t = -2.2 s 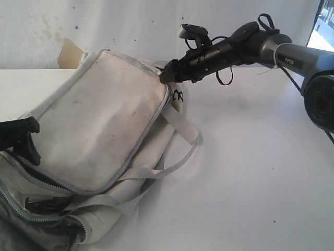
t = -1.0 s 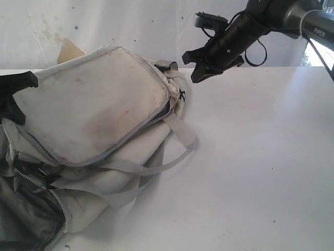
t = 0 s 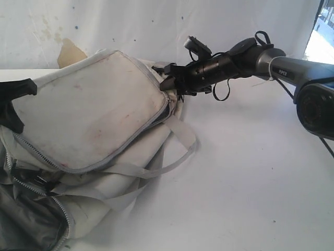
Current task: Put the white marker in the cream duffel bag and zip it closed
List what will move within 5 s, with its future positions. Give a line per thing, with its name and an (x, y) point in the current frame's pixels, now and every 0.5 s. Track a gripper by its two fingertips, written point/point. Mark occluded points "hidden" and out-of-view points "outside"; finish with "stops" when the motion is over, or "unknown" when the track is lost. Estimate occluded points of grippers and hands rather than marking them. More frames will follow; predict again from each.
cream duffel bag: (83, 145) (85, 145) (114, 136) (136, 144) (140, 150) stops
robot's left gripper: (15, 131)/(18, 130) (14, 124)/(17, 123) (40, 100)/(42, 99) (60, 96)/(65, 94) (54, 95)/(82, 87) (16, 97)/(60, 94) (116, 96)/(153, 85) (187, 123)/(220, 115) (217, 146)/(251, 136) (218, 154)/(252, 146) (213, 141)/(245, 147)
robot's right gripper: (160, 88)/(171, 92) (177, 99)/(178, 100) (219, 88)/(222, 88) (248, 133)/(251, 134) (238, 120)/(240, 121) (234, 113)/(236, 114) (234, 112)/(236, 114) (231, 112)/(234, 114) (230, 115)/(233, 116) stops

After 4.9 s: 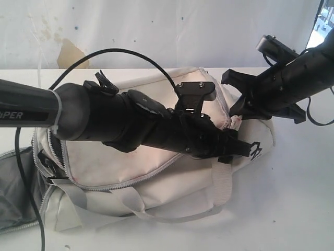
cream duffel bag: (140, 149) (140, 148) (141, 150) (139, 151) (134, 152) (134, 152) (134, 151) (133, 148) (142, 149) stops
robot's left gripper: (214, 143)/(246, 150) (222, 132)/(248, 136) (227, 143)/(246, 145) (234, 151)/(235, 152) (192, 166)/(192, 166) (157, 174)/(158, 174) (87, 140)/(88, 140) (26, 115)/(26, 115) outside (6, 142)/(13, 144) (10, 168)/(35, 172)
robot's right gripper: (230, 115)/(233, 116) (228, 116)/(230, 116) (226, 118)/(228, 119) (225, 118)/(228, 119) (230, 117)/(233, 118) (235, 119)/(238, 120) (237, 119)/(239, 120) (245, 116)/(247, 117) (249, 118)/(251, 119) (248, 120)/(251, 121) (236, 104)/(260, 110)

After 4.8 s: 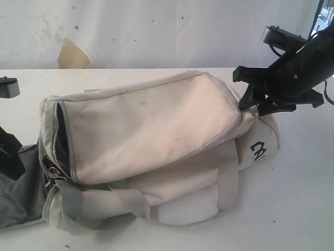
cream duffel bag: (143, 149) (143, 150) (142, 151) (142, 151) (142, 151) (143, 150) (143, 152) (142, 154) (141, 156) (138, 156) (137, 156)
robot's left gripper: outside/(20, 177) (22, 161)/(47, 170) (18, 174)/(34, 188) (31, 172)/(44, 189) (42, 172)/(55, 189) (61, 174)/(62, 174) (59, 163)/(60, 163) (64, 133)/(65, 133) (50, 147)/(51, 148) (31, 143)/(32, 143) (31, 138)/(32, 138)
robot's right gripper: (239, 107)/(256, 113) (236, 114)/(262, 117) (241, 104)/(267, 106) (240, 102)/(266, 104) (240, 102)/(266, 104) (240, 102)/(266, 104) (237, 102)/(262, 103) (173, 111)/(192, 101) (113, 138)/(133, 119) (68, 150)/(90, 121) (57, 154)/(78, 127)

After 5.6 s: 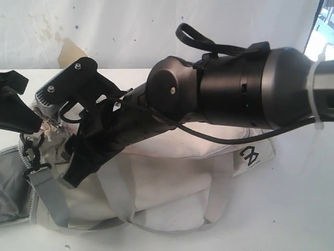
cream duffel bag: (136, 156) (136, 160) (138, 163) (142, 164) (141, 161) (138, 157) (138, 160) (138, 164) (136, 168) (136, 171) (137, 173)
robot's left gripper: (38, 128)/(39, 128) (41, 133)/(42, 133) (8, 120)/(8, 120) (43, 170)/(58, 176) (62, 159)/(76, 173) (72, 136)/(86, 153) (83, 144)/(88, 151) (88, 159)/(88, 160) (79, 157)/(80, 157) (63, 174)/(69, 177) (69, 173)/(82, 182)
robot's right gripper: (66, 159)/(87, 134) (83, 152)/(83, 151) (107, 164)/(108, 163) (100, 158)/(100, 157) (95, 152)/(96, 151) (91, 145)/(92, 144) (91, 146)/(92, 145) (94, 149)/(95, 148) (97, 151)/(97, 150) (102, 160)/(102, 160) (101, 158)/(102, 157)

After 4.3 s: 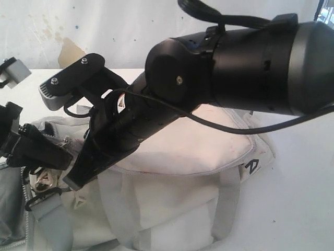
robot's left gripper: (70, 165)/(71, 166) (62, 177)/(69, 182) (72, 176)/(87, 182) (82, 165)/(96, 170) (90, 171)/(102, 176) (88, 166)/(101, 164) (79, 179)/(93, 180) (75, 186)/(89, 195) (77, 171)/(86, 192) (87, 174)/(92, 201) (102, 162)/(106, 188)
robot's right gripper: (96, 154)/(96, 153) (102, 160)/(103, 159) (100, 157)/(101, 156) (99, 155)/(100, 154) (99, 156)/(100, 155) (100, 155)/(101, 154) (100, 155)/(101, 154) (93, 145)/(94, 144) (97, 151)/(98, 150) (108, 157)/(108, 156) (110, 158)/(110, 157)

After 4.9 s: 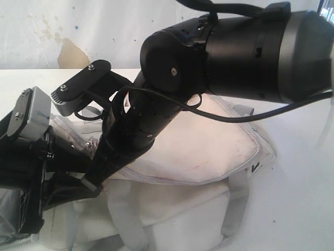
robot's left gripper: (100, 167)/(103, 194) (95, 158)/(105, 177) (100, 167)/(106, 177) (108, 169)/(108, 169) (81, 162)/(81, 161) (58, 140)/(59, 140) (58, 133)/(59, 132) (60, 119)/(60, 119) stops
robot's right gripper: (110, 158)/(110, 157) (109, 157)/(110, 156) (109, 157)/(109, 156) (114, 161)/(114, 160) (122, 165)/(123, 164) (115, 152)/(116, 151) (107, 169)/(122, 144) (74, 173)/(104, 151) (81, 176)/(107, 148) (88, 162)/(111, 136) (90, 151)/(116, 128)

